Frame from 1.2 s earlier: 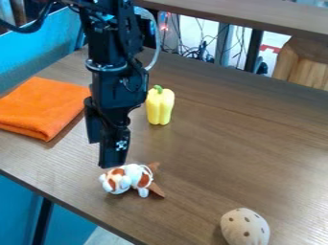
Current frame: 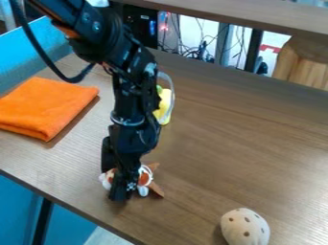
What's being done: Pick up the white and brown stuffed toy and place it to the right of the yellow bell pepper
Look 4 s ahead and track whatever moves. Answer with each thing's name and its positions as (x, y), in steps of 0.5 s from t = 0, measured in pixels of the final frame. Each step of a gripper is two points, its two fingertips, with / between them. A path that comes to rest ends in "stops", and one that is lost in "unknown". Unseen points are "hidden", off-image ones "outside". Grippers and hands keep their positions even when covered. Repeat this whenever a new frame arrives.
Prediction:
white and brown stuffed toy: (131, 180) (159, 160) (187, 141) (217, 126) (230, 135) (234, 140) stops
black robot gripper: (119, 198)/(109, 172) (151, 178)/(138, 156) (183, 158)/(167, 139) (217, 141)/(197, 126) (230, 149)/(209, 136) (236, 153)/(211, 142) (195, 149)/(170, 137) (144, 143)/(120, 130) (113, 140)/(90, 126)

